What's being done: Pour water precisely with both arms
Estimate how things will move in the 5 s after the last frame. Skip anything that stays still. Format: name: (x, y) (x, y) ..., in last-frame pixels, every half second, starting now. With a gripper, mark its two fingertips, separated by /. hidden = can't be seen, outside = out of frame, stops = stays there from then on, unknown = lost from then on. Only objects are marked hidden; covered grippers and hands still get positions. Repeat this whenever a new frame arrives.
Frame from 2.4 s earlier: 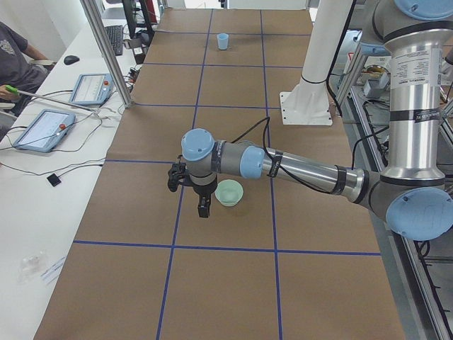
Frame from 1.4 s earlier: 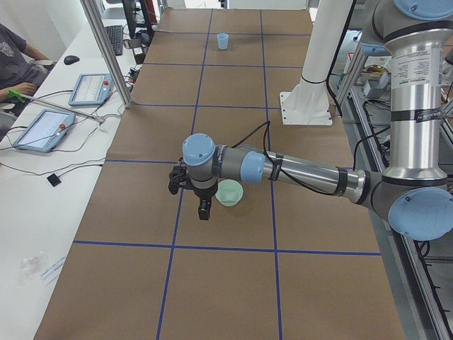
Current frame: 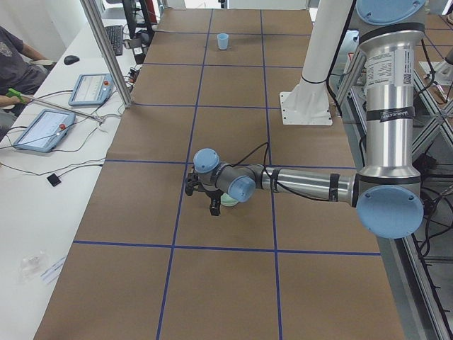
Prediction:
light green bowl: (229, 193) (229, 193) (228, 190) (223, 168) (218, 145) (218, 121) (225, 103) stops
robot's left gripper: (218, 212)/(221, 193) (224, 213)/(227, 194) (226, 210)/(229, 196) (226, 202)/(226, 202) (214, 168)/(214, 168) (223, 124)/(223, 124) (228, 110)/(228, 110) (229, 109)/(229, 109) (230, 109)/(230, 109) stops

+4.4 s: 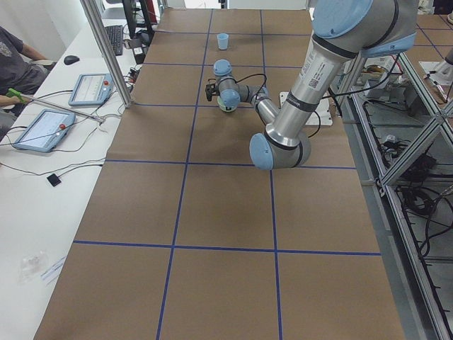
robot's left gripper: (230, 109)/(230, 109) (231, 109)/(230, 108) (232, 109)/(231, 100) (227, 111)/(226, 96) (227, 116)/(225, 102) (227, 118)/(225, 104) stops
robot's right gripper: (224, 9)/(221, 3) (224, 9)/(221, 3) (224, 9)/(221, 3) (222, 13)/(218, 8) (225, 26)/(220, 21) (231, 29)/(225, 25) (232, 32)/(227, 28) (233, 37)/(227, 32) (232, 41)/(226, 35) (230, 45)/(224, 39) (228, 46)/(222, 40)

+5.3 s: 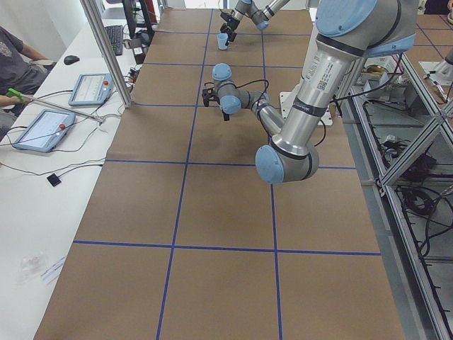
light blue cup: (223, 41) (223, 41) (222, 41) (222, 41) (221, 41) (216, 43) (210, 46) (205, 53) (217, 68) (223, 72) (225, 76)
robot's left gripper: (227, 120)/(225, 106) (227, 120)/(225, 106) (226, 120)/(225, 106) (226, 120)/(225, 106) (227, 120)/(225, 106) (227, 119)/(225, 105) (225, 119)/(223, 104) (217, 129)/(216, 114) (211, 142)/(210, 127) (208, 149)/(208, 133) (207, 150)/(208, 134)
robot's right gripper: (227, 45)/(221, 39) (226, 45)/(220, 39) (226, 44)/(220, 39) (225, 44)/(220, 39) (224, 44)/(220, 39) (221, 45)/(217, 41) (211, 48)/(207, 44) (206, 57)/(202, 51) (219, 75)/(214, 67) (227, 81)/(221, 73) (229, 83)/(222, 75)

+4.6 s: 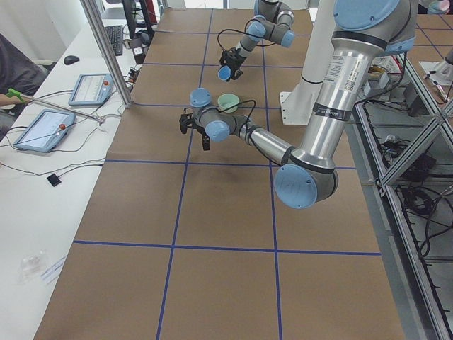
light blue cup: (224, 73) (225, 77) (226, 80) (228, 83) (229, 84) (230, 85) (230, 85) (228, 78) (224, 66) (220, 53) (216, 42)
robot's right gripper: (228, 82)/(221, 73) (229, 84)/(221, 75) (230, 86)/(221, 78) (232, 87)/(224, 80) (234, 87)/(225, 80) (234, 87)/(225, 81) (235, 84)/(226, 79) (234, 85)/(225, 79) (232, 77)/(225, 67) (223, 61)/(219, 52) (217, 46)/(216, 39)

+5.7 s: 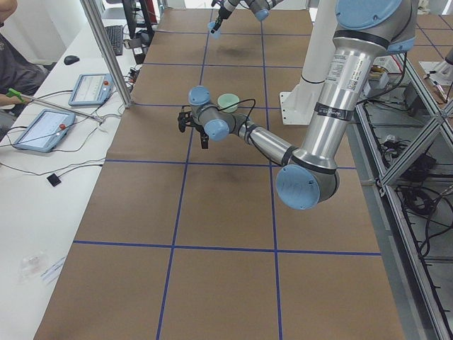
light blue cup: (214, 29) (218, 33) (220, 36) (221, 40) stops
robot's left gripper: (206, 148)/(206, 132) (206, 147)/(206, 131) (207, 147)/(207, 130) (207, 147)/(207, 130) (206, 146)/(207, 130) (207, 145)/(207, 129) (207, 145)/(207, 129) (213, 132)/(211, 117) (230, 118)/(228, 104) (234, 113)/(233, 101) (234, 113)/(233, 106)
robot's right gripper: (213, 33)/(215, 28) (217, 36)/(218, 31) (219, 40)/(220, 36) (221, 42)/(221, 38) (221, 43)/(222, 37) (222, 41)/(223, 35) (225, 37)/(225, 31) (224, 30)/(223, 25) (217, 20)/(215, 14) stops

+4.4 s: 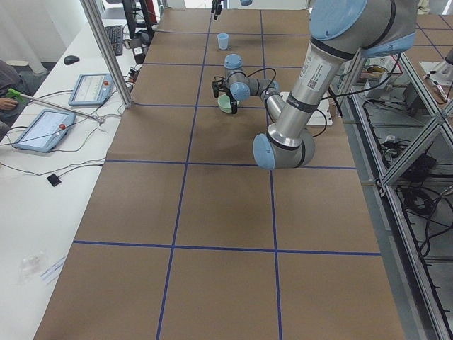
light green bowl: (228, 103) (228, 102) (229, 102) (229, 109) (226, 135) hidden hidden hidden hidden hidden (219, 198)
robot's left gripper: (234, 114)/(232, 101) (234, 114)/(233, 104) (233, 112)/(233, 109) (230, 109)/(230, 109) (227, 137)/(227, 137) (219, 182)/(219, 181) (215, 202)/(215, 201) (215, 206)/(215, 205) (210, 213)/(211, 204) (197, 227)/(201, 204) (194, 243)/(198, 218)

